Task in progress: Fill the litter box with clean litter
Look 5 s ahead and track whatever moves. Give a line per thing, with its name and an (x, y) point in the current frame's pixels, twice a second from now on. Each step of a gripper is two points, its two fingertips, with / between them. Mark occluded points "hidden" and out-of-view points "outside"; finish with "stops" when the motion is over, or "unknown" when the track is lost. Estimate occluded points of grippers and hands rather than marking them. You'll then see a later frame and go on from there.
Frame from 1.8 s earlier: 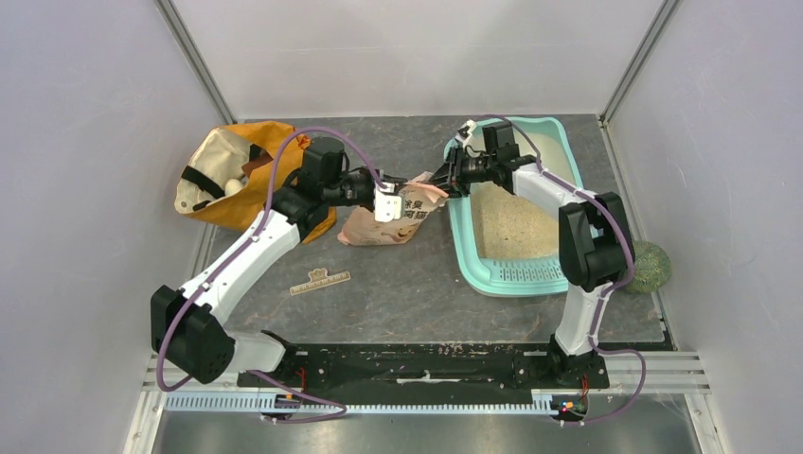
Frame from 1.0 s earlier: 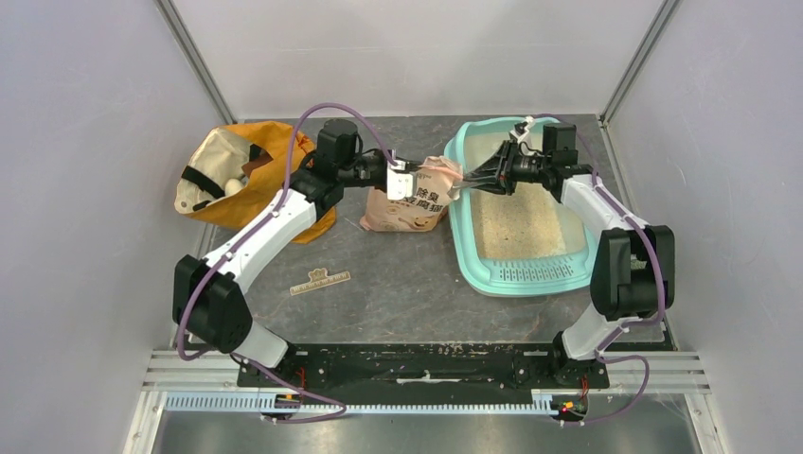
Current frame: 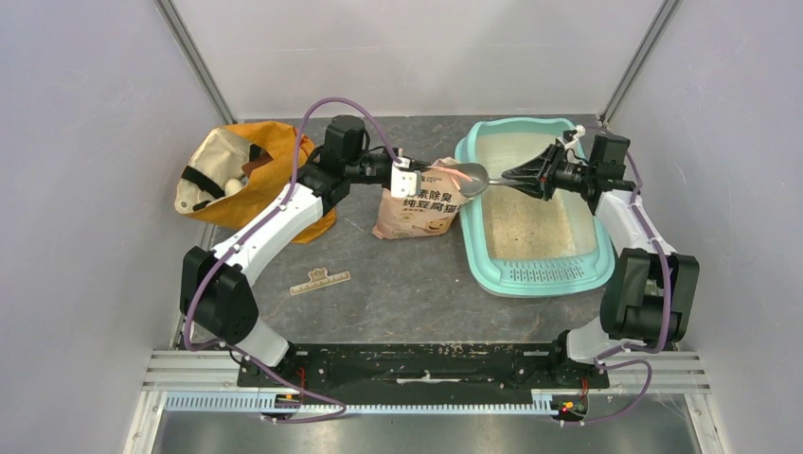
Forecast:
clear plastic scoop: (476, 181) (489, 183) (501, 186) (517, 185) (540, 182) (549, 179) (536, 166) (502, 165) (481, 174) hidden hidden
robot's right gripper: (504, 176)/(505, 180) (519, 179)/(520, 184) (531, 186)/(531, 191) (547, 187)/(547, 192) (572, 183)/(572, 189) (563, 173)/(569, 175) (545, 148)/(551, 149) (515, 142)/(519, 144) (491, 163)/(496, 163) (459, 177)/(465, 176) (442, 188)/(448, 188)

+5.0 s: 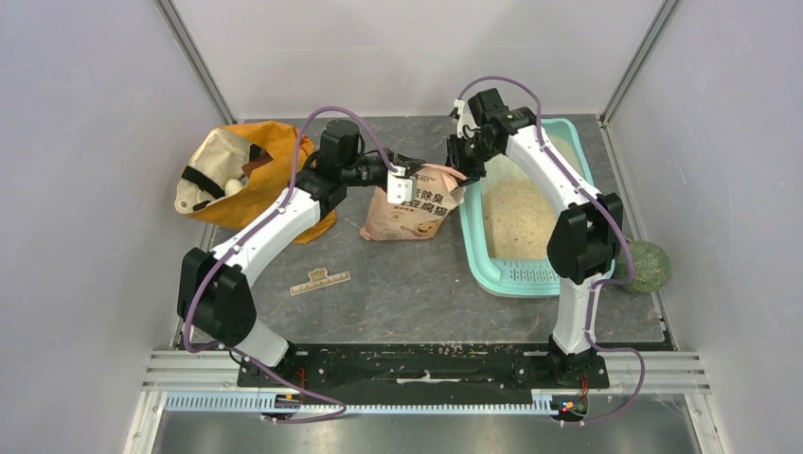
pink cat litter bag: (413, 204) (392, 211) (389, 201) (394, 191) (412, 184) (419, 187) (424, 188) stops
clear plastic scoop: hidden hidden hidden hidden hidden (447, 177) (468, 177) (485, 177) (499, 179) (509, 182) (519, 184)
robot's left gripper: (426, 164)/(426, 164) (420, 167)/(420, 167) (420, 160)/(420, 160) (421, 153)/(421, 153) (427, 143)/(427, 143) (434, 143)/(434, 143) (441, 145)/(441, 145) stops
robot's right gripper: (441, 188)/(447, 189) (420, 198)/(424, 200) (409, 186)/(412, 189) (418, 172)/(419, 176) (448, 159)/(450, 163) (474, 167)/(475, 171) (495, 168)/(496, 172) (512, 173)/(513, 178) (527, 177)/(527, 182) (538, 181)/(538, 186) (552, 184)/(552, 189)

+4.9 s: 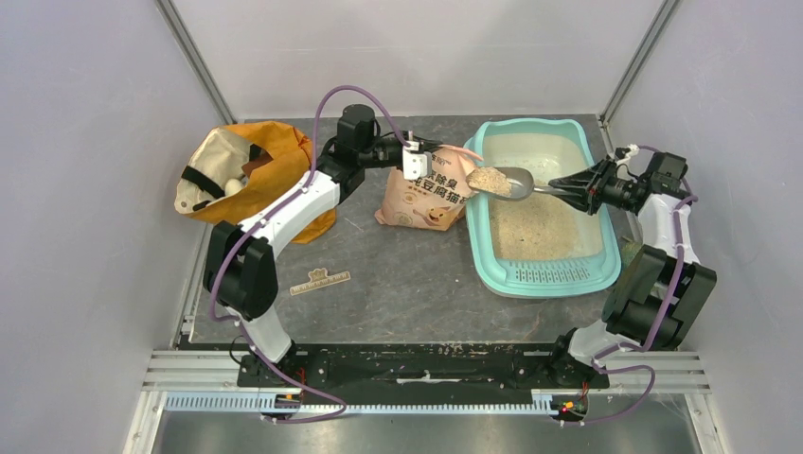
pink cat litter bag: (428, 189) (428, 189) (429, 189) (427, 190) (424, 189) (408, 179) (399, 180) (395, 183) (395, 183) (395, 186) (391, 193)
clear plastic scoop: (517, 184) (533, 185) (557, 186) (556, 186) (545, 178) (490, 171) (413, 252) (391, 288) (390, 288) (394, 288) (398, 287)
robot's left gripper: (444, 146)/(444, 146) (445, 144)/(445, 144) (445, 144)/(445, 144) (439, 149)/(439, 149) (422, 149)/(422, 149) (391, 132)/(391, 132) (384, 136)/(384, 136) (380, 141)/(380, 141) (379, 141)/(379, 141) (378, 144)/(378, 144) (377, 157)/(377, 157)
robot's right gripper: (550, 184)/(550, 189) (566, 184)/(566, 190) (587, 181)/(588, 186) (569, 176)/(576, 177) (561, 168)/(568, 167) (518, 158)/(522, 158) (439, 235)/(442, 235) (413, 265)/(416, 264) (417, 268)/(426, 263) (415, 255)/(433, 243) (464, 154)/(485, 134)

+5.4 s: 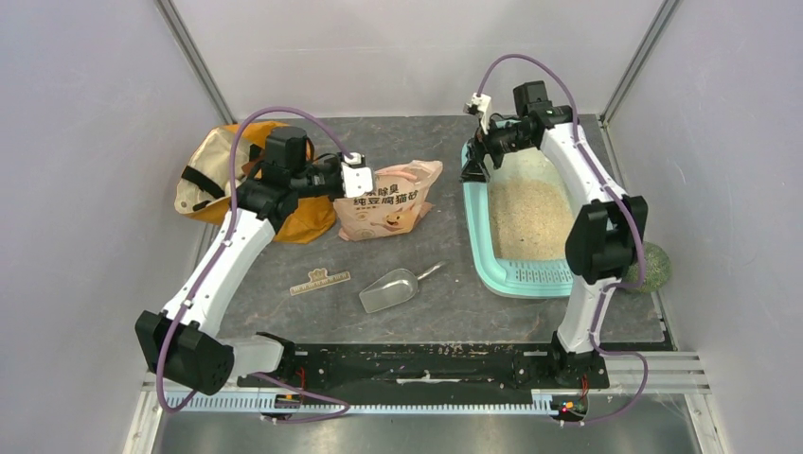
robot's left gripper: (373, 174)/(373, 174) (369, 173)/(369, 173) (361, 167)/(361, 167) (332, 171)/(347, 201) (370, 173)/(376, 207) (373, 186)/(374, 198) (373, 191)/(373, 193) (372, 172)/(373, 202) (376, 196)/(376, 196) (362, 202)/(362, 202) (362, 200)/(362, 200)
robot's right gripper: (457, 179)/(466, 157) (430, 192)/(429, 168) (425, 185)/(425, 185) (437, 180)/(437, 180) (438, 183)/(438, 183) (440, 185)/(440, 179) (433, 186)/(433, 173) (423, 188)/(423, 188) (423, 189)/(423, 188) (438, 172)/(445, 175) (424, 177)/(426, 177)

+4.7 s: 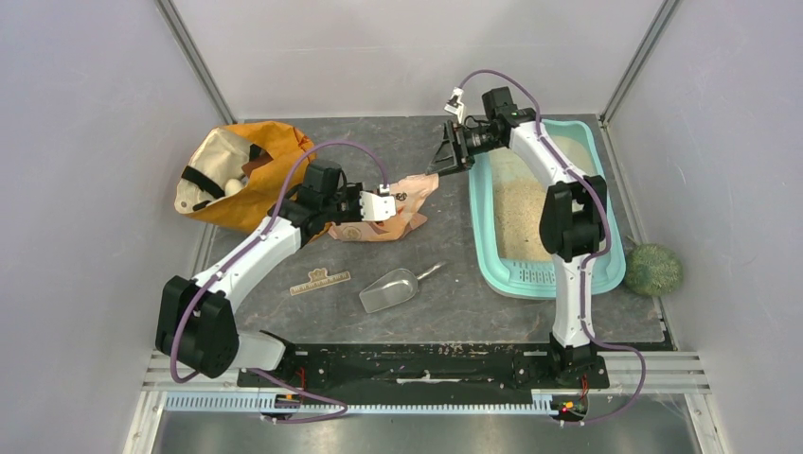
robot's left gripper: (362, 201)/(362, 201) (362, 200)/(362, 200) (361, 200)/(361, 200) (363, 199)/(363, 199) (362, 199)/(362, 199) (362, 200)/(362, 200) (362, 200)/(362, 200) (362, 201)/(362, 201) (369, 175)/(371, 191) (368, 197)/(368, 197) (355, 194)/(357, 205)
robot's right gripper: (426, 173)/(435, 175) (425, 179)/(425, 179) (439, 175)/(447, 166) (406, 186)/(407, 168) (401, 194)/(399, 180) (402, 198)/(400, 181) (400, 201)/(398, 185) (403, 204)/(401, 194) (403, 193)/(403, 193) (406, 191)/(405, 189) (413, 196)/(413, 189)

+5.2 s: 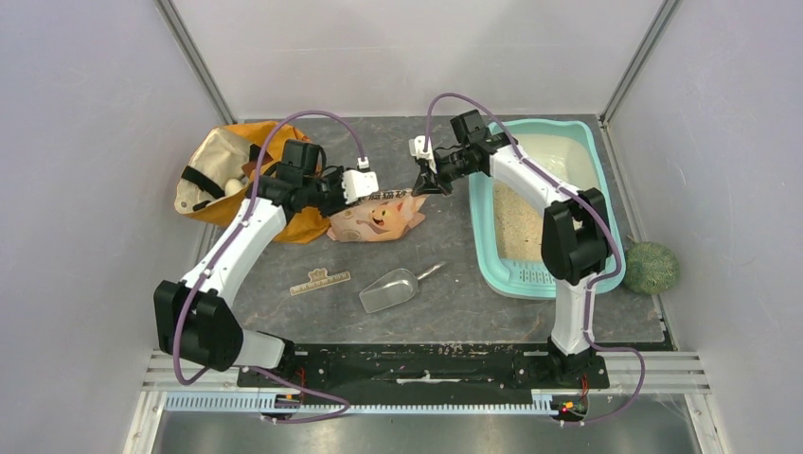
beige bag clip: (320, 281) (320, 281) (320, 281) (320, 281) (319, 278) (318, 270) stops
robot's left gripper: (350, 194)/(353, 204) (347, 195)/(347, 195) (346, 199)/(346, 199) (331, 190)/(336, 208) (313, 255)/(320, 275) (312, 273)/(319, 291) (314, 268)/(318, 284) (320, 237)/(321, 259) (324, 252)/(322, 264) (323, 255)/(319, 270) (315, 257)/(315, 257)
robot's right gripper: (413, 193)/(413, 193) (415, 192)/(415, 192) (429, 195)/(429, 195) (435, 205)/(432, 191) (436, 209)/(432, 184) (439, 179)/(447, 155) (442, 169)/(452, 145) (443, 173)/(453, 150) stops

